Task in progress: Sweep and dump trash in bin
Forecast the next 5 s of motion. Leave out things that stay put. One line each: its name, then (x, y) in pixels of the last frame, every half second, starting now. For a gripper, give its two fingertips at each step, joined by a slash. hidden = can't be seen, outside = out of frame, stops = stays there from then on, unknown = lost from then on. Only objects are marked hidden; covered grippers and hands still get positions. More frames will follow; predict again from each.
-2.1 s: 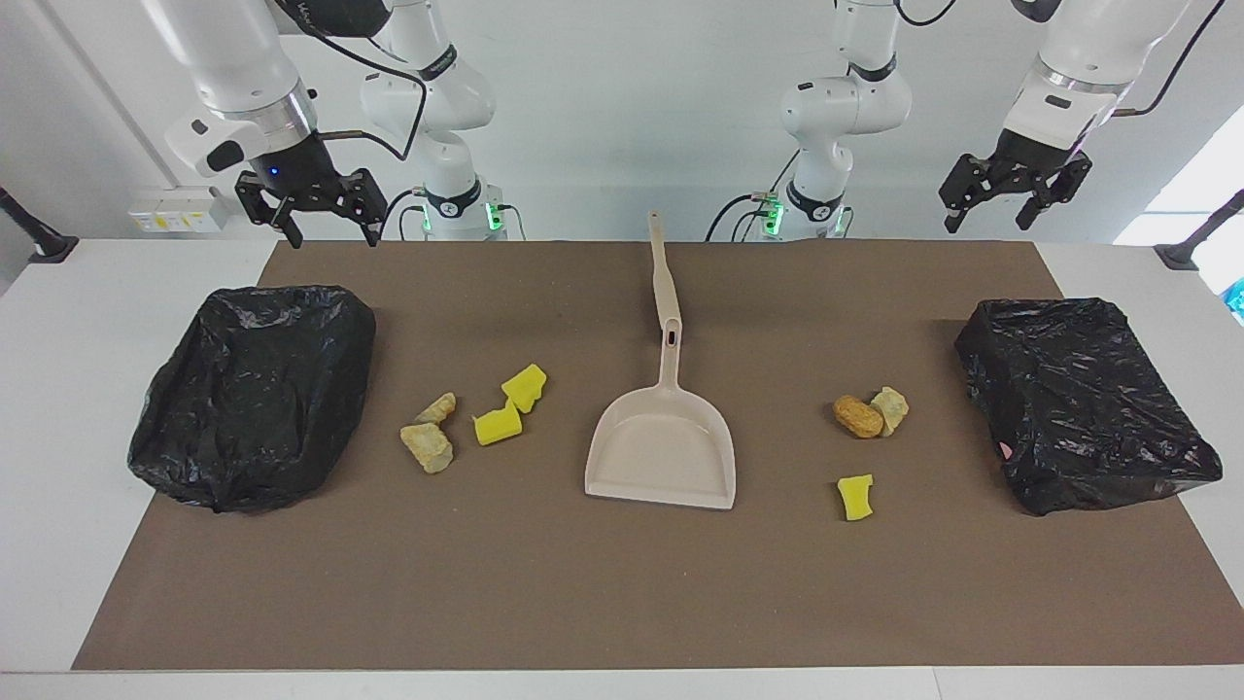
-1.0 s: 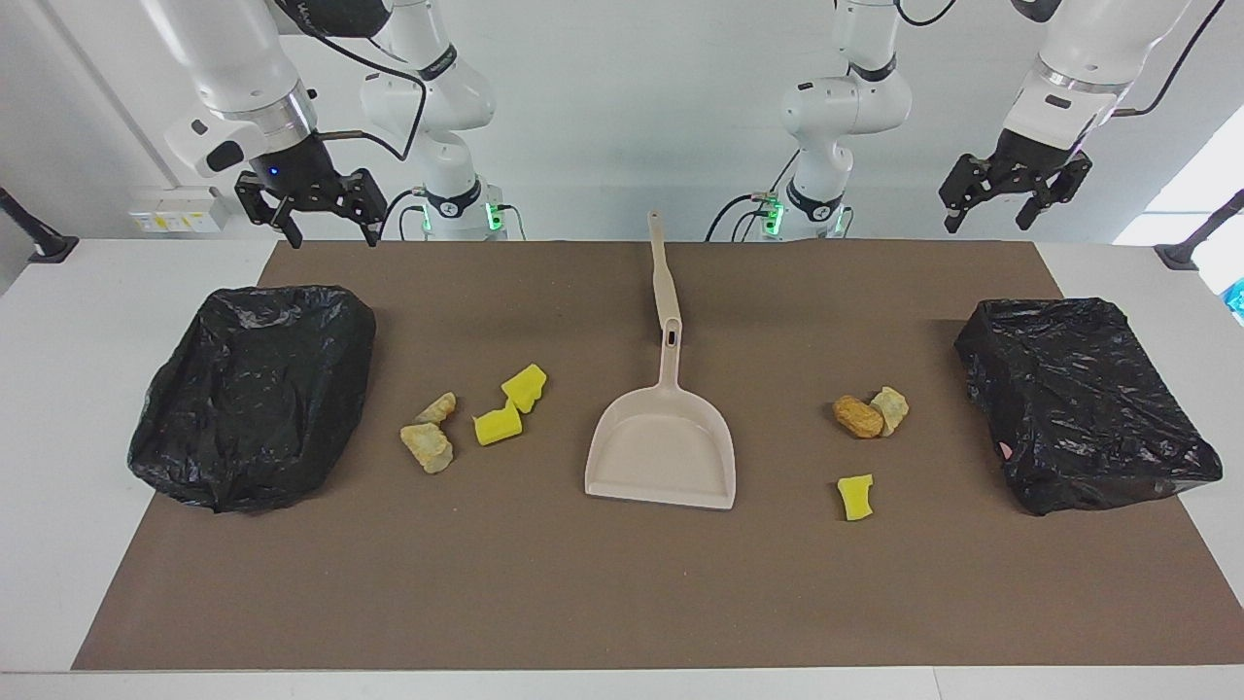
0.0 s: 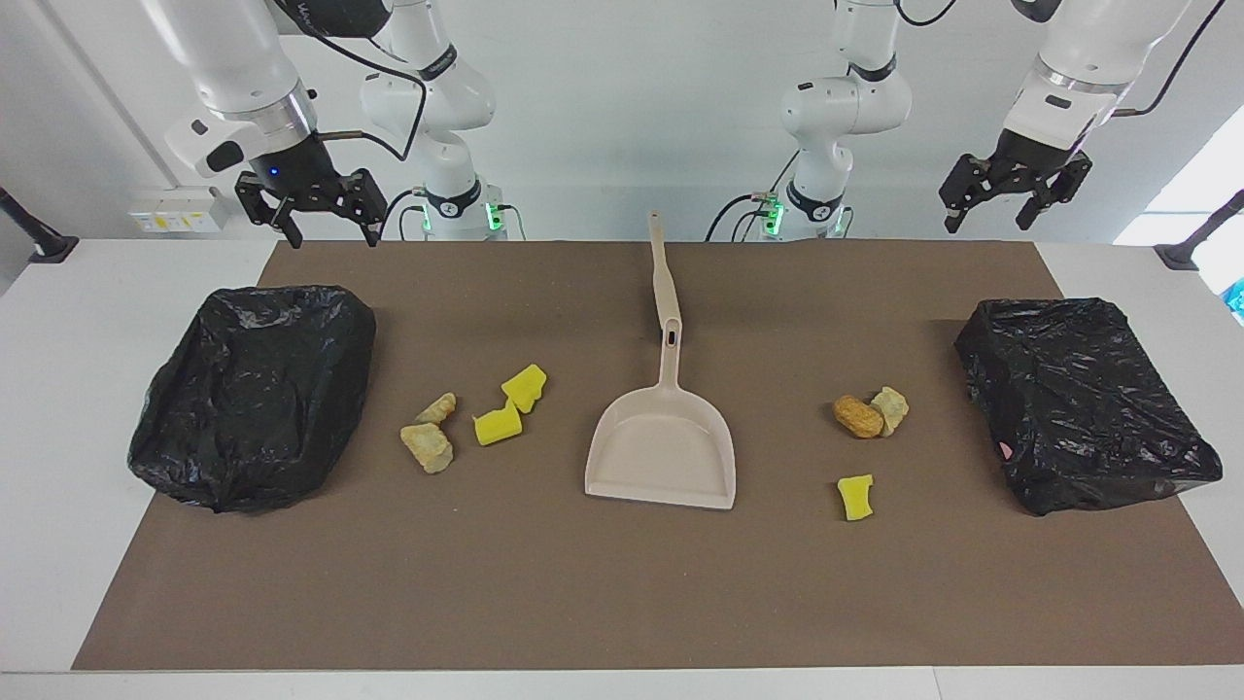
beige hand brush: (663, 284) (663, 284) (663, 284) (663, 284) (663, 284) (663, 284) (663, 284) (663, 284) (662, 285) (664, 288) (708, 286)
robot's left gripper: (955, 229)/(1022, 225) (955, 229)/(1022, 225) (954, 228)/(1021, 224) (938, 240)/(1004, 236) (819, 242)/(882, 242) (726, 235)/(782, 236) (674, 242)/(723, 244) (644, 258)/(690, 260) (641, 255)/(679, 257) (655, 259)/(668, 260) (695, 255)/(708, 256)
robot's right gripper: (301, 243)/(370, 242) (301, 243)/(370, 242) (301, 243)/(371, 242) (301, 243)/(371, 242) (303, 243)/(373, 242) (317, 247)/(386, 244) (342, 273)/(409, 266) (417, 309)/(481, 299) (489, 347)/(550, 338) (565, 372)/(623, 369) (586, 389)/(643, 387)

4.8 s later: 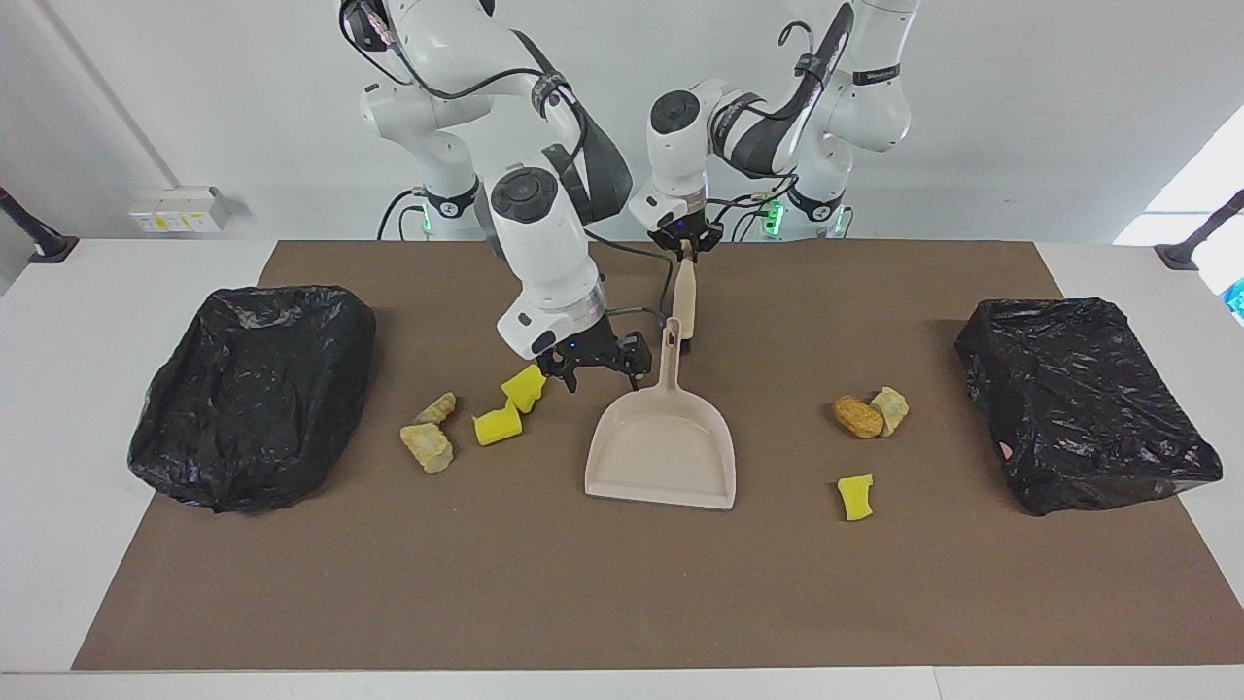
beige dustpan: (661, 439) (661, 439) (661, 439) (661, 439) (665, 438) (668, 440) (667, 442) (658, 445) (631, 442) (638, 414) (631, 398)
beige hand brush: (684, 292) (762, 272) (867, 303) (916, 342) (950, 367) (961, 374) (948, 379) (928, 382) (873, 381) (862, 393) (888, 433)
orange-brown lump: (857, 416) (857, 416) (857, 416) (857, 416) (857, 416) (857, 416) (857, 416) (857, 416) (823, 426) (801, 429) (799, 430)
pale beige chunk: (888, 408) (888, 408) (888, 408) (888, 408) (888, 408) (888, 408) (888, 408) (888, 408) (851, 418) (827, 420) (824, 420)
robot's left gripper: (680, 260)/(693, 261) (757, 231)/(771, 232) (848, 256)/(862, 255) (912, 312)/(927, 311) (923, 323)/(939, 321) (937, 333)/(953, 331) (928, 334)/(943, 331) (900, 344)/(913, 341) (851, 343)/(865, 341) (834, 345)/(848, 344) (884, 389)/(901, 389)
robot's right gripper: (576, 389)/(634, 387) (621, 381)/(678, 378) (641, 375)/(696, 372) (635, 368)/(686, 366) (646, 358)/(679, 356) (652, 358)/(669, 357) (647, 361)/(668, 360) (644, 361)/(661, 361) (584, 357)/(602, 352) (560, 355)/(573, 343) (540, 365)/(547, 349)

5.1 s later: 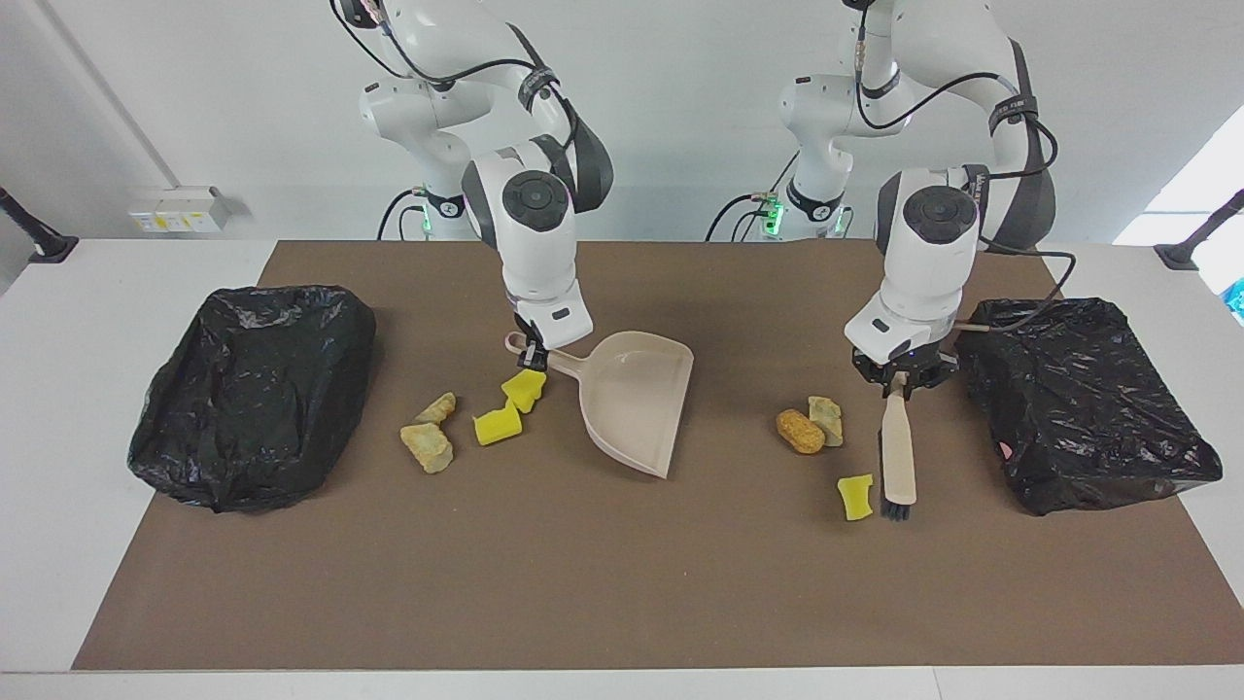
beige dustpan: (628, 395) (614, 402) (628, 404) (632, 402) (638, 402) (644, 402) (647, 400) (623, 387) (555, 367) (473, 358) (362, 352)
beige hand brush: (896, 445) (900, 474) (884, 443) (840, 412) (757, 384) (717, 366) (723, 363) (773, 315) (746, 296) (703, 296) (688, 305)
orange-brown lump: (799, 430) (799, 430) (799, 430) (789, 428) (709, 404) (653, 388) (634, 387) (610, 371) (543, 354) (460, 344) (349, 336)
pale beige chunk: (824, 420) (824, 420) (824, 420) (810, 414) (730, 388) (679, 373) (667, 375) (647, 362) (580, 338) (502, 329) (399, 325)
yellow sponge piece: (855, 496) (855, 496) (851, 484) (818, 463) (737, 436) (681, 419) (663, 418) (639, 404) (575, 385) (493, 373) (380, 372)
robot's left gripper: (888, 396)/(905, 398) (900, 424)/(917, 428) (883, 401)/(899, 403) (833, 370)/(848, 371) (749, 347)/(763, 348) (680, 314)/(694, 315) (710, 319)/(724, 320) (759, 265)/(774, 265) (736, 250)/(750, 250) (692, 258)/(706, 258) (673, 271)/(688, 270)
robot's right gripper: (540, 369)/(546, 353) (529, 382)/(533, 366) (543, 388)/(546, 372) (548, 388)/(550, 372) (551, 391)/(554, 376) (561, 392)/(563, 377) (562, 392)/(564, 377) (536, 373)/(539, 357) (460, 366)/(462, 349) (365, 358)/(368, 340) (249, 342)/(256, 324)

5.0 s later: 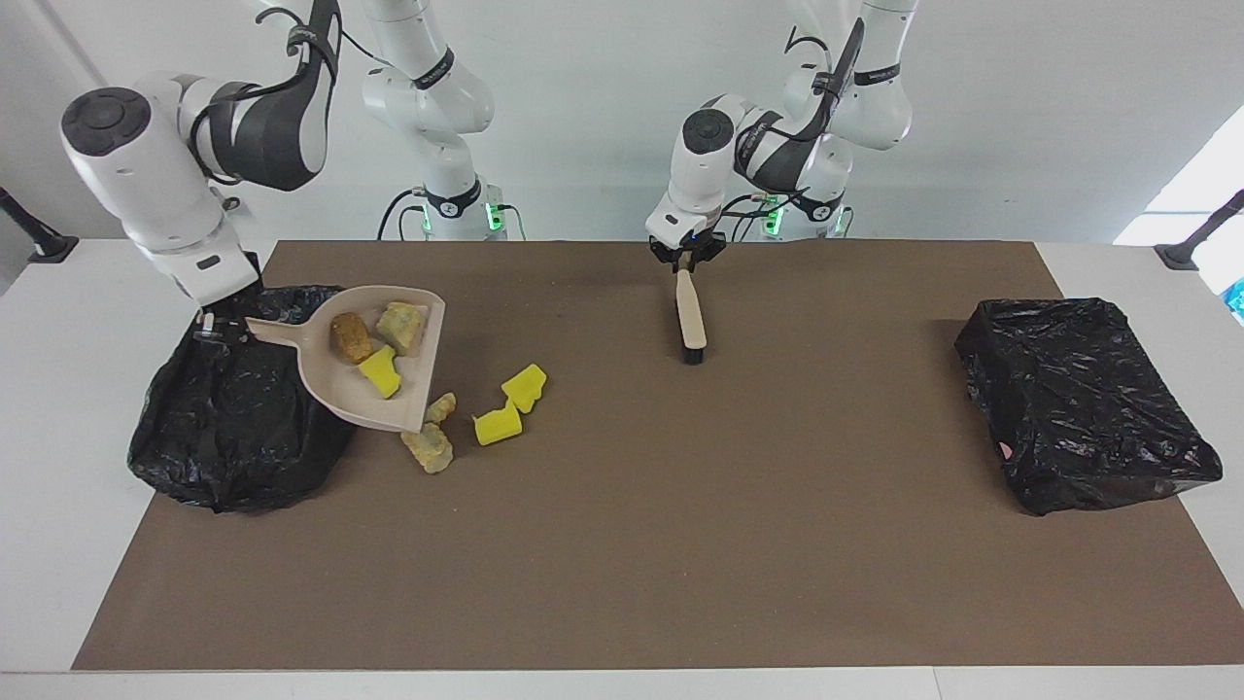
beige dustpan: (363, 352) (287, 347) (231, 333) (212, 323) (196, 311) (192, 303) (226, 318) (284, 355) (379, 403) (544, 439) (636, 465)
orange-brown lump: (350, 336) (280, 330) (231, 315) (253, 326) (273, 353) (276, 363) (276, 364) hidden (276, 364) stops
pale beige chunk: (400, 325) (333, 325) (282, 316) (296, 330) (306, 338) (304, 340) (303, 340) hidden (303, 340) stops
yellow sponge piece: (381, 371) (304, 368) (253, 356) (247, 369) (252, 386) (247, 408) (245, 414) hidden (245, 414) stops
robot's left gripper: (673, 271)/(688, 270) (666, 274)/(713, 271) (750, 285)/(800, 280) (830, 292)/(882, 288) (879, 285)/(934, 281) (914, 279)/(974, 275) (919, 272)/(981, 268) (926, 249)/(992, 247) (933, 242)/(999, 240) stops
robot's right gripper: (250, 343)/(258, 324) (138, 328)/(149, 311) (100, 307)/(108, 289) (89, 286)/(100, 267) (70, 258)/(83, 240) (62, 240)/(78, 223) (105, 251)/(124, 237) (222, 263)/(245, 255) (358, 302)/(381, 298) (523, 342)/(543, 338) (627, 371)/(647, 370)

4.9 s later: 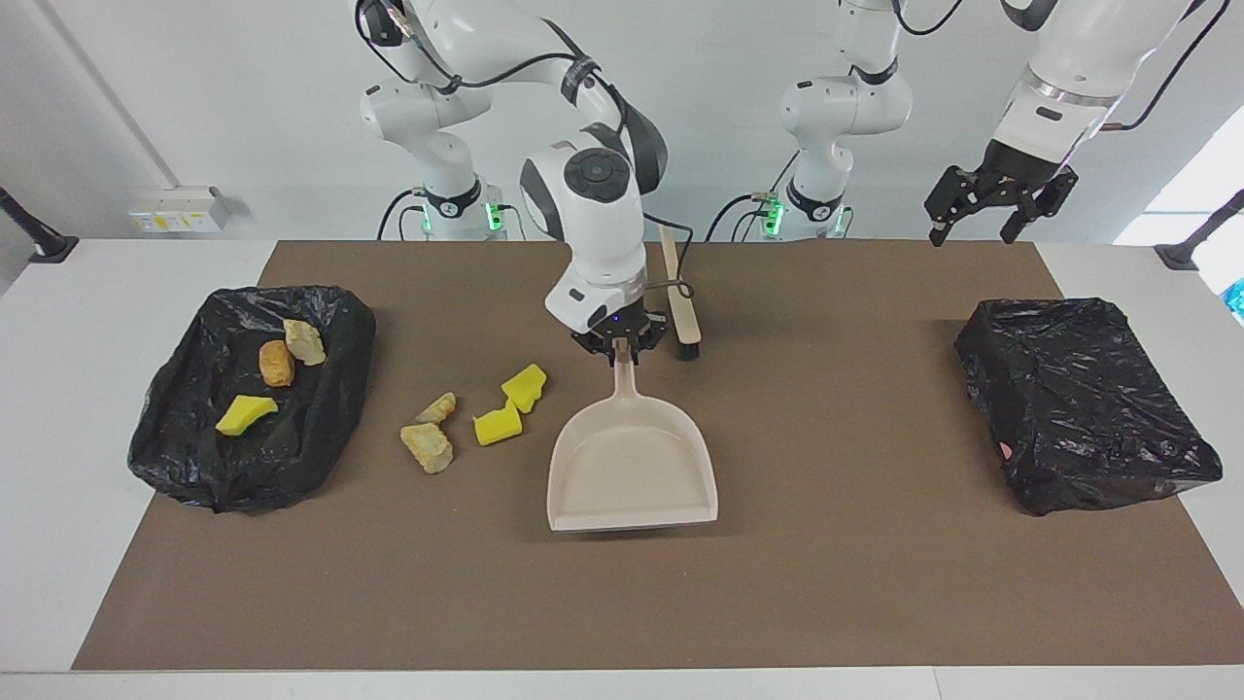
beige dustpan: (630, 459) (671, 498) stops
beige hand brush: (680, 299) hidden hidden (680, 299) (680, 299) (680, 299) (680, 299) (680, 299) (660, 299) (585, 303) (500, 335)
robot's left gripper: (940, 242)/(1006, 239) (938, 241)/(1004, 238) (940, 244)/(1007, 241) (943, 250)/(1011, 248) (939, 290)/(1007, 289) (900, 322)/(967, 321) (859, 344)/(925, 345) (857, 353)/(923, 353) (814, 391)/(875, 390) (730, 415)/(788, 414) (714, 410)/(771, 409)
robot's right gripper: (615, 364)/(634, 363) (660, 408)/(679, 408) (644, 402)/(699, 400) (636, 333)/(692, 332) (653, 268)/(705, 266) (654, 258)/(701, 257) (652, 257)/(689, 258) (661, 259)/(679, 260) (658, 257)/(671, 258) (591, 249)/(604, 252) (511, 278)/(526, 281)

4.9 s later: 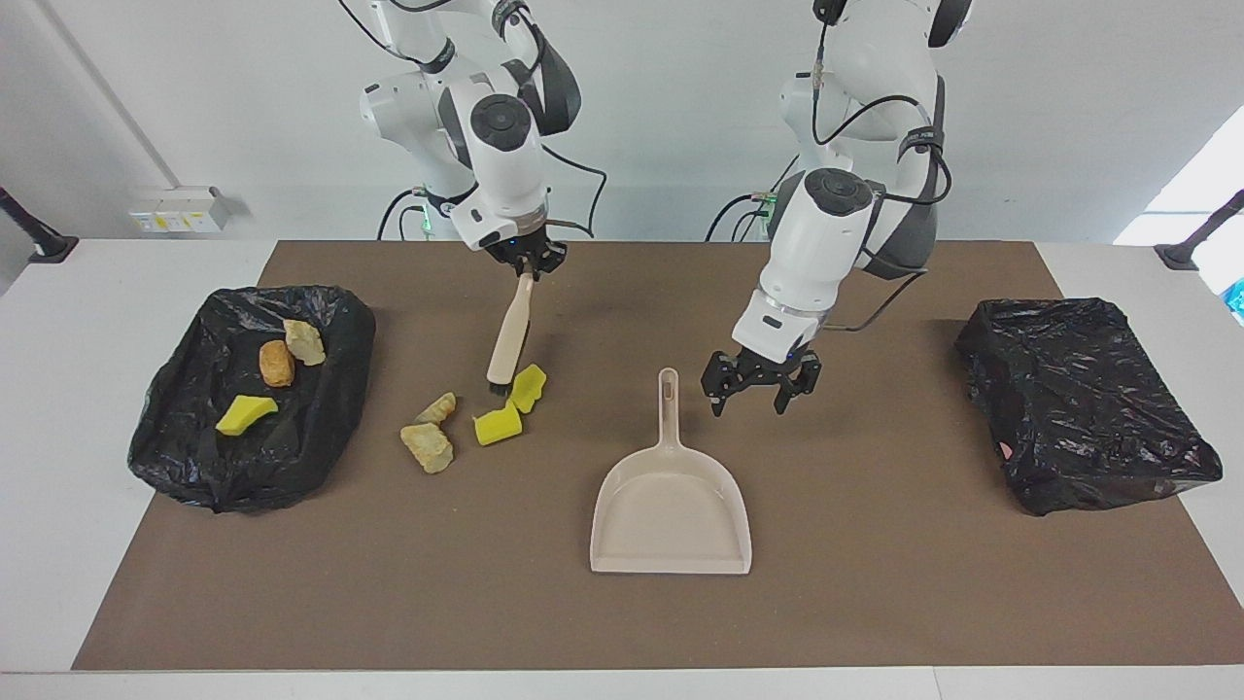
beige dustpan: (671, 506) (671, 506) (671, 506) (671, 506) (668, 503) (684, 500) (720, 485) (759, 437) (744, 408) (727, 387) (719, 380)
beige hand brush: (511, 331) (439, 361) (391, 388) (396, 399) (429, 393) (457, 385) (473, 381) (494, 374) (530, 363) (558, 353) (617, 343)
yellow sponge piece: (523, 387) (523, 387) (523, 387) (523, 387) (527, 383) (533, 375) (536, 372) (553, 363) (588, 353) (605, 345) (632, 329)
yellow sponge piece: (498, 424) (498, 424) (498, 424) (498, 424) (506, 421) (523, 414) (535, 411) (553, 402) (586, 397) (616, 392) (654, 396)
small tan chunk: (437, 408) (437, 408) (437, 408) (444, 406) (462, 397) (487, 391) (502, 387) (522, 382) (557, 373) (585, 367) (641, 357)
large tan chunk: (428, 447) (428, 447) (428, 447) (437, 447) (464, 444) (489, 439) (501, 436) (518, 431) (550, 421) (573, 419) (595, 418)
robot's left gripper: (720, 413)/(777, 411) (701, 405)/(757, 404) (675, 404)/(730, 407) (650, 411)/(702, 416) (660, 411)/(679, 413) (685, 408)/(703, 413) (755, 394)/(772, 403) (840, 370)/(853, 385) (829, 359)/(837, 375) (802, 347)/(808, 362) (797, 339)/(803, 354)
robot's right gripper: (523, 274)/(538, 277) (434, 304)/(449, 305) (375, 338)/(391, 336) (378, 350)/(394, 347) (416, 341)/(431, 338) (446, 333)/(461, 331) (462, 329)/(477, 328) (489, 321)/(503, 321) (530, 310)/(544, 311) (558, 304)/(572, 305) (602, 300)/(616, 298)

